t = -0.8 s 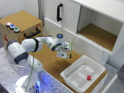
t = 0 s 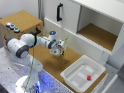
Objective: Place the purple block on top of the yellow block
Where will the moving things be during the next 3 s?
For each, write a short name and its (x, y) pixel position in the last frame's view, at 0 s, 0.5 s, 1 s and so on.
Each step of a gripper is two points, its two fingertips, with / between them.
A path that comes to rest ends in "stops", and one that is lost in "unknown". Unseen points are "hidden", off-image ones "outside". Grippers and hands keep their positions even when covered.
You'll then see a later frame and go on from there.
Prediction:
gripper: (60, 50)/(58, 50) (63, 49)/(61, 48) (65, 49)/(62, 48) (65, 50)/(62, 49) (64, 50)/(61, 49) (64, 50)/(61, 49) (67, 48)/(61, 47)

